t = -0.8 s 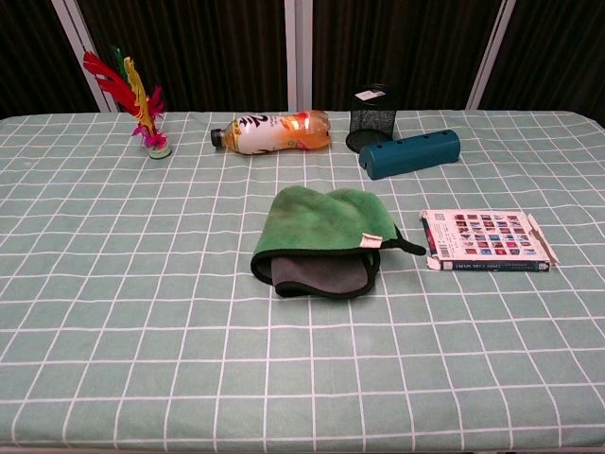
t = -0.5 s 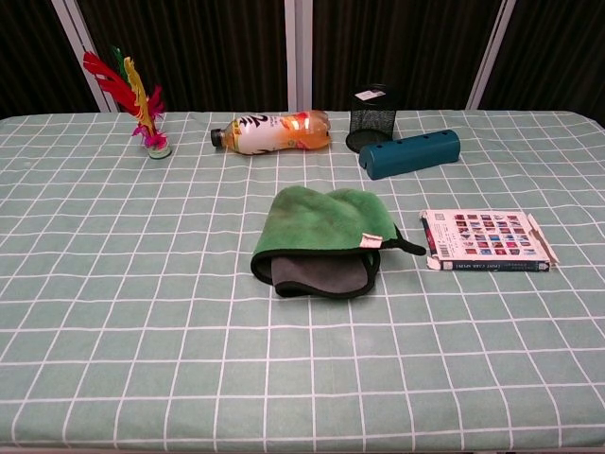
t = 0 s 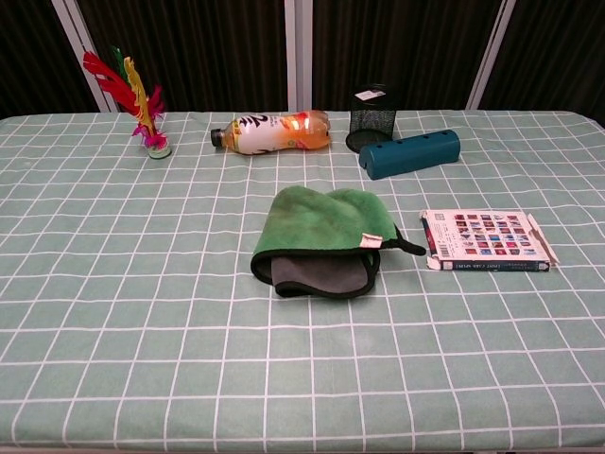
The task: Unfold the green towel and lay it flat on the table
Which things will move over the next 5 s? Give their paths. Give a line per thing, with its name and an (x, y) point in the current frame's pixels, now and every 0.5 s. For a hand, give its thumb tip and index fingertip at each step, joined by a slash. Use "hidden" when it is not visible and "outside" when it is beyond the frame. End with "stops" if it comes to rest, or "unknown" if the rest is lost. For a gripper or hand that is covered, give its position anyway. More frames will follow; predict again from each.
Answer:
green and gray towel: (324, 240) (324, 240) (324, 240) (322, 239) (316, 238) (322, 199) (293, 143) (269, 99) (242, 110) (212, 138) (210, 137)
left robot hand: outside outside outside outside outside outside outside (82, 140)/(77, 93) (104, 123)/(99, 109) (124, 112)/(121, 121) (147, 117)/(139, 119)
right robot hand: outside (541, 235)/(510, 176) (405, 253)/(380, 213) (377, 252)/(356, 221) (356, 211)/(343, 204) (314, 115)/(303, 106) outside outside outside (169, 8)/(163, 4) (166, 9)/(160, 4)

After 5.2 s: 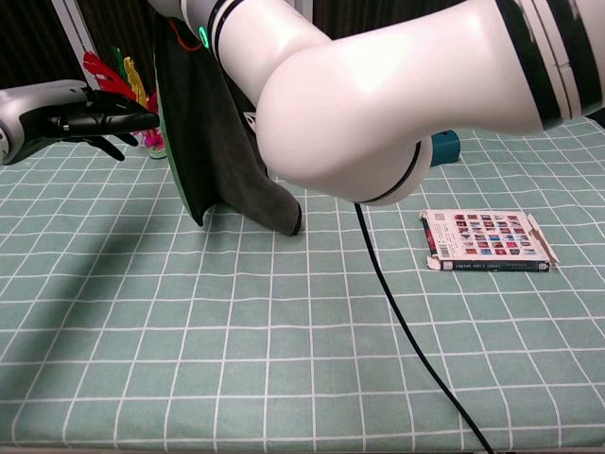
green and gray towel: (210, 135) (211, 131) (219, 125) (223, 123) (226, 108) (231, 99) (231, 100) (241, 166) (261, 213) (268, 260) (284, 288)
left robot hand: (158, 120)/(147, 117) (185, 139)/(169, 127) (192, 159)/(176, 133) (175, 157)/(164, 129) (152, 124)/(135, 98) (132, 96)/(117, 65) (131, 101)/(117, 71) (141, 191)/(155, 146) (153, 245)/(175, 199) (160, 295)/(193, 241) (145, 284)/(188, 197)
right robot hand: (167, 8)/(161, 3) (163, 6)/(157, 2) outside outside outside outside (299, 3)/(291, 0) (332, 110)/(316, 101) (362, 179)/(345, 169) (369, 266)/(352, 227) (408, 259)/(374, 173)

